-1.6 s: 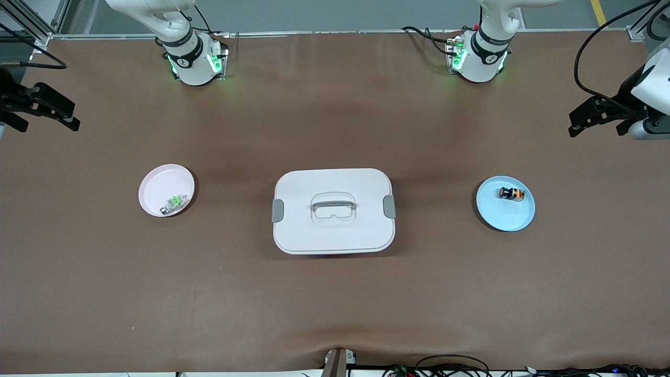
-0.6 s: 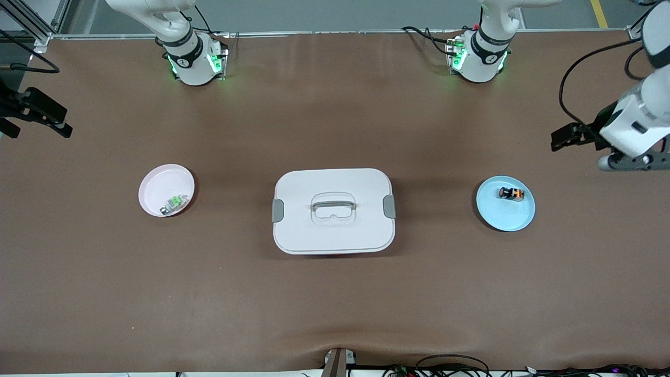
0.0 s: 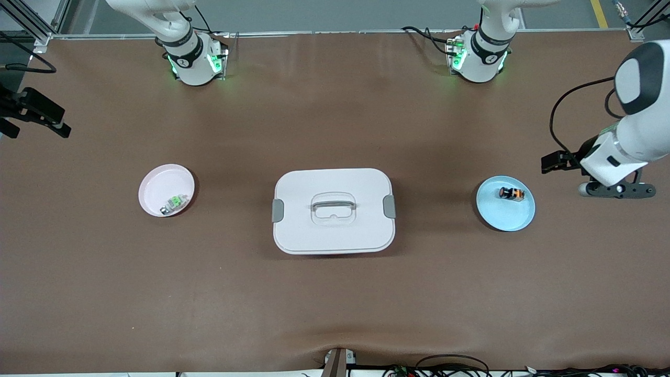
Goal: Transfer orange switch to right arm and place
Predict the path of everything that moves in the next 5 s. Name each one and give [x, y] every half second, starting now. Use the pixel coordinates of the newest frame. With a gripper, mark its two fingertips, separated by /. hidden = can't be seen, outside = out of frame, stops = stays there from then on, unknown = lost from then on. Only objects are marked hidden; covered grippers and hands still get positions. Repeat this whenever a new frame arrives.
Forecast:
robot's left gripper: [543, 171]/[579, 173] [524, 180]/[556, 184] [517, 184]/[546, 189] [512, 187]/[540, 194] [508, 186]/[535, 193] [499, 191]/[525, 198] [496, 191]/[522, 198] [499, 192]/[518, 198] [499, 192]/[518, 197] [502, 187]/[522, 188] [495, 187]/[515, 179]
robot's right gripper: [19, 134]/[67, 133] [20, 131]/[67, 131] [19, 131]/[66, 131] [21, 132]/[69, 127] [26, 124]/[72, 118] [22, 121]/[70, 116] [15, 121]/[64, 116] [12, 120]/[61, 116] stops

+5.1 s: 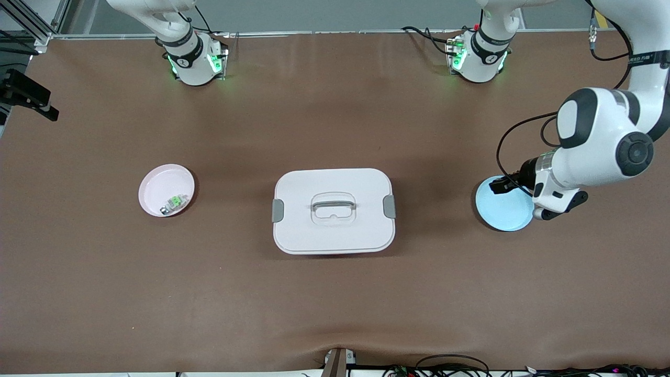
orange and black switch: [500, 185] [472, 165] [438, 144] [375, 122] [316, 102] [278, 87] [268, 86] [268, 92] stops
robot's left gripper: [492, 187]/[511, 177] [474, 185]/[488, 166] [426, 165]/[435, 141] [364, 147]/[368, 120] [314, 129]/[314, 100] [265, 105]/[267, 80] [261, 114]/[264, 88] stops
robot's right gripper: [6, 120]/[55, 117] [6, 120]/[55, 117] [3, 128]/[52, 124] [39, 175]/[82, 173] [75, 185]/[113, 181] [146, 174]/[175, 168] [178, 142]/[197, 136] [199, 112]/[217, 101] [231, 113]/[252, 102] [249, 107]/[269, 96] [254, 104]/[275, 92]

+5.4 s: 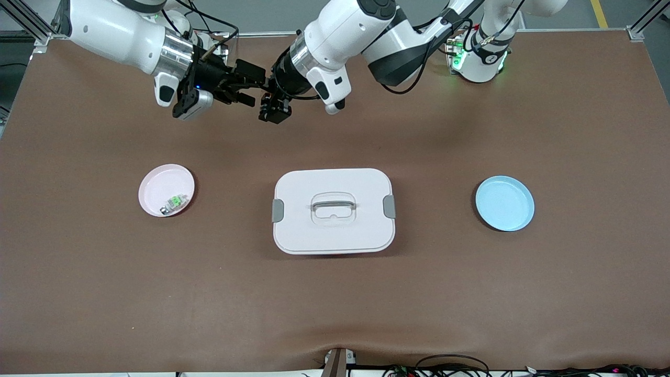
orange and black switch: [268, 94] [268, 94] [268, 94] [267, 94] [252, 101] [218, 115] [184, 129] [173, 141] [167, 153] [156, 168] [155, 177]
robot's left gripper: [262, 117]/[264, 92] [261, 117]/[264, 92] [262, 118]/[264, 93] [263, 121]/[266, 89] [265, 123]/[269, 90] [299, 129]/[314, 100] [338, 148]/[358, 121] [396, 180]/[415, 152] [472, 200]/[490, 171] [520, 189]/[547, 170] [533, 177]/[568, 171]
robot's right gripper: [256, 103]/[278, 91] [260, 102]/[278, 93] [269, 99]/[278, 94] [269, 99]/[279, 94] [254, 103]/[265, 96] [194, 124]/[204, 113] [158, 138]/[165, 124] [159, 148]/[163, 135] [156, 162]/[159, 150] [144, 174]/[147, 163] [148, 190]/[152, 179]

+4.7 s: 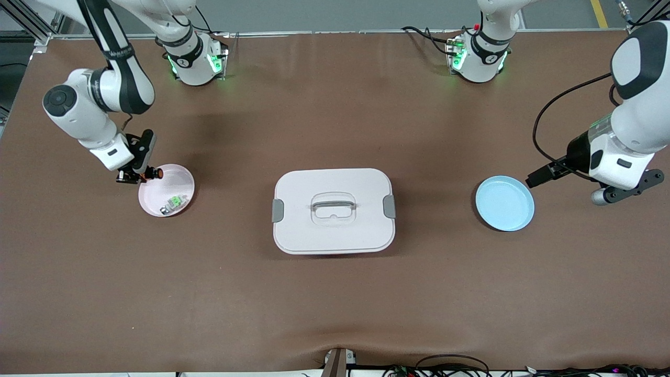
orange and black switch: [152, 174] [156, 179] [161, 184] stops
robot's left gripper: [529, 184]/[560, 171] [537, 175]/[574, 171] [549, 173]/[587, 169] [551, 173]/[588, 169] [550, 172]/[588, 169] [547, 172]/[585, 169] [546, 172]/[584, 169] [546, 172]/[584, 169] [545, 172]/[583, 169] [549, 166]/[588, 163] [563, 115]/[606, 114]
robot's right gripper: [142, 181]/[146, 170] [152, 192]/[155, 182] [155, 194]/[158, 183] [155, 197]/[161, 182] [147, 200]/[155, 175] [128, 195]/[138, 167] [105, 185]/[125, 158] [87, 175]/[119, 155] [70, 164]/[109, 153] [21, 157]/[66, 148] [13, 139]/[58, 132]

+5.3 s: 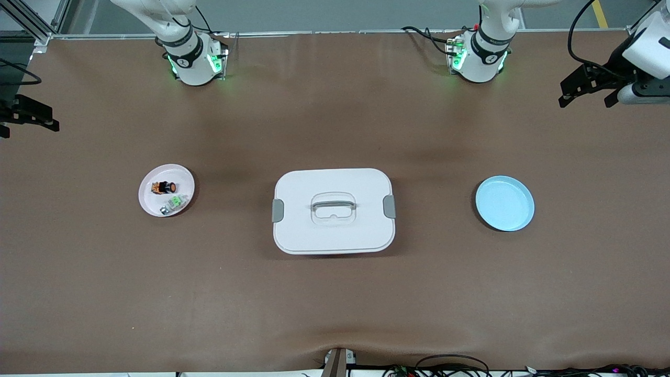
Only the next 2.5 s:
robot's left gripper: [562, 104]/[603, 104] [566, 96]/[608, 95] [561, 105]/[603, 104] [562, 126]/[604, 125] stops
robot's right gripper: [10, 133]/[56, 127] [8, 133]/[50, 128] [4, 139]/[50, 134] outside/[46, 130] outside/[44, 128] outside/[42, 124]

